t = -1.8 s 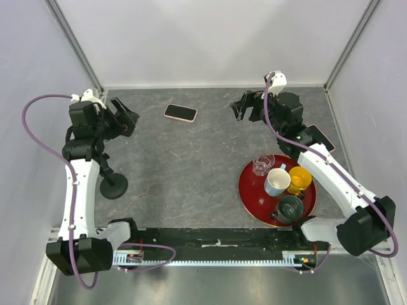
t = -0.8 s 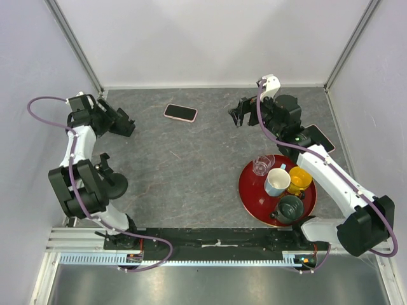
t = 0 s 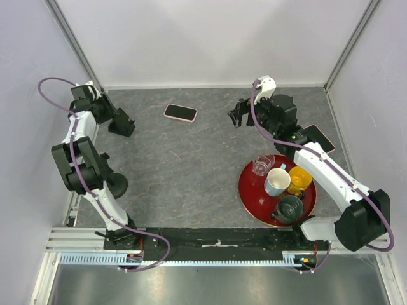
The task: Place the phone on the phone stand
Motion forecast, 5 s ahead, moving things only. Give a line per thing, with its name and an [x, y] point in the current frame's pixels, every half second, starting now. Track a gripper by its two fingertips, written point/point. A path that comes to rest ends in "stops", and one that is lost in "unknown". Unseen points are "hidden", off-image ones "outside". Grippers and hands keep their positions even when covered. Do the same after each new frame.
black wedge-shaped phone stand: [122, 123] [122, 123] [125, 125] [129, 129] stops
robot's left gripper: [111, 117]/[119, 113] [117, 118]/[120, 116] [119, 120]/[122, 118] [125, 121]/[127, 119] [117, 123]/[132, 115] [154, 105]/[169, 99] [178, 117]/[189, 112] [167, 124]/[179, 119] [165, 112]/[179, 107] [166, 118]/[179, 113] [164, 121]/[175, 117]
robot's right gripper: [230, 111]/[249, 104] [230, 111]/[249, 104] [230, 111]/[250, 104] [230, 113]/[250, 105] [230, 113]/[249, 106] [229, 116]/[248, 110] [216, 116]/[231, 115] [192, 104]/[202, 105] [185, 107]/[198, 108] [186, 105]/[200, 106] [180, 110]/[192, 111]

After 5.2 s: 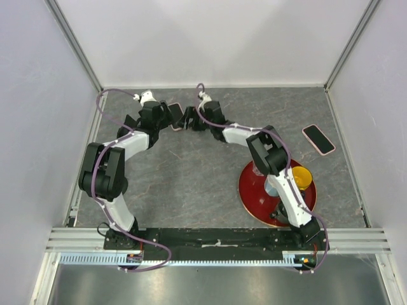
black phone in pink case: [176, 116] [177, 117] [177, 117] [177, 117] [177, 117] [177, 118] [177, 134] [179, 142] [177, 143] [173, 145] [170, 138]
robot's left gripper: [159, 121]/[172, 115] [163, 122]/[179, 115] [171, 124]/[188, 120] [169, 124]/[186, 121] [170, 125]/[187, 122] [174, 124]/[184, 122] [172, 143]/[186, 142] [170, 145]/[189, 143] [169, 140]/[186, 138] [170, 140]/[183, 138] [162, 136]/[176, 133]
robot's right gripper: [177, 125]/[189, 125] [195, 114]/[211, 113] [205, 115]/[220, 115] [204, 114]/[219, 115] [204, 113]/[219, 113] [205, 112]/[220, 113] [210, 111]/[227, 111] [215, 108]/[232, 109] [220, 106]/[237, 108] [218, 107]/[234, 108] [197, 116]/[211, 112]

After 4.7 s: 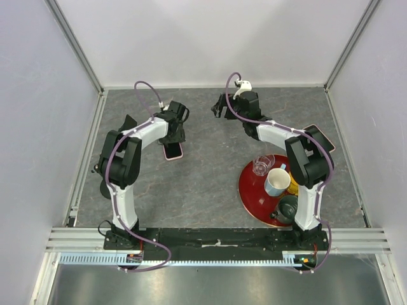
black phone in pink case: [172, 146] [169, 131] [167, 120] [170, 119] [177, 116] [188, 124] [200, 133] [208, 145] [210, 146] [209, 143] [208, 140]
robot's left gripper: [165, 143]/[179, 141] [159, 129]/[173, 125] [158, 115]/[172, 108] [160, 116]/[173, 109] [170, 113]/[181, 105] [181, 104]/[193, 100] [203, 121]/[210, 128] [206, 129]/[209, 137] [213, 137]/[214, 144] [215, 141]/[216, 142] [216, 143]/[216, 144]
robot's right gripper: [213, 108]/[228, 108] [187, 120]/[200, 113] [184, 121]/[194, 113] [175, 129]/[183, 121] [179, 122]/[180, 122] [202, 123]/[203, 122] [209, 136]/[209, 135] [219, 147]/[219, 146] [222, 147]/[222, 146] [223, 148]/[223, 147] [218, 143]/[220, 136]

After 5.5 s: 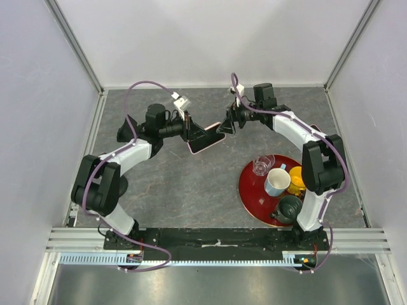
black phone in pink case: [206, 138] [197, 129] [189, 123] [180, 116] [179, 115] [181, 116] [184, 130] [190, 146] [197, 158] [198, 162] [198, 165]
robot's left gripper: [207, 131]/[207, 132] [192, 120]/[193, 121] [180, 111]/[181, 111] [174, 110]/[175, 110] [172, 110]/[173, 110] [174, 111]/[175, 111] [166, 120]/[173, 119] [175, 135]/[186, 136] [183, 142]/[188, 143] [189, 149]/[190, 150] [190, 152]/[192, 154]
robot's right gripper: [218, 130]/[225, 121] [215, 106]/[223, 104] [197, 109]/[198, 106] [187, 109]/[187, 108] [187, 105]/[186, 105] [184, 105]/[183, 106] [181, 113]/[181, 113] [187, 134]/[186, 134] [193, 148]/[192, 147] [193, 154]/[192, 153] [192, 156]/[191, 156]

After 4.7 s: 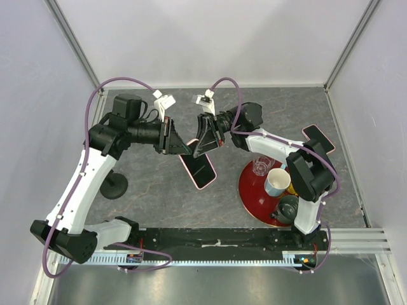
black phone in pink case: [198, 164] [198, 165] [169, 146] [138, 124] [133, 119] [133, 119] [132, 120] [131, 120] stops
robot's left gripper: [189, 150]/[191, 151] [191, 154]/[191, 154] [164, 139]/[164, 139] [133, 116]/[133, 116] [135, 107]/[135, 107] [133, 114]/[134, 114] [129, 114]/[130, 114] [130, 115]/[130, 115] [129, 115]/[130, 115] [128, 114]/[129, 114] [122, 114]/[126, 113]
robot's right gripper: [192, 155]/[191, 154] [192, 157]/[191, 156] [204, 129]/[197, 124] [203, 112]/[211, 106] [205, 113]/[213, 106] [203, 114]/[210, 108] [203, 115]/[209, 109] stops

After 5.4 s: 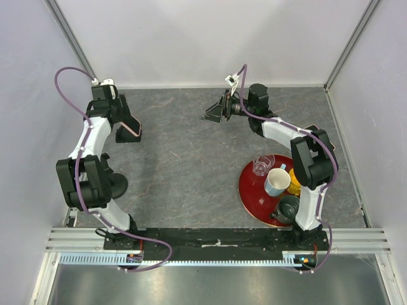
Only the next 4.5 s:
black round-base clamp stand: [111, 178] [111, 178] [111, 178] [111, 178] [111, 178] [111, 178] [111, 178] [131, 172] [159, 159] [188, 141]
robot's left gripper: [112, 118]/[128, 114] [106, 121]/[126, 114] [105, 122]/[118, 117] [100, 122]/[119, 115] [90, 136]/[107, 125] [101, 169]/[114, 158] [104, 171]/[112, 165] [111, 167]/[114, 165] [164, 153]/[167, 153] [188, 133]/[190, 135]
robot's right gripper: [202, 117]/[207, 112] [202, 118]/[207, 113] [202, 119]/[207, 113] [202, 120]/[208, 114] [182, 132]/[189, 122] [171, 138]/[177, 126] [172, 139]/[179, 126] [173, 138]/[181, 125] [194, 129]/[203, 119] [211, 118]/[220, 108]

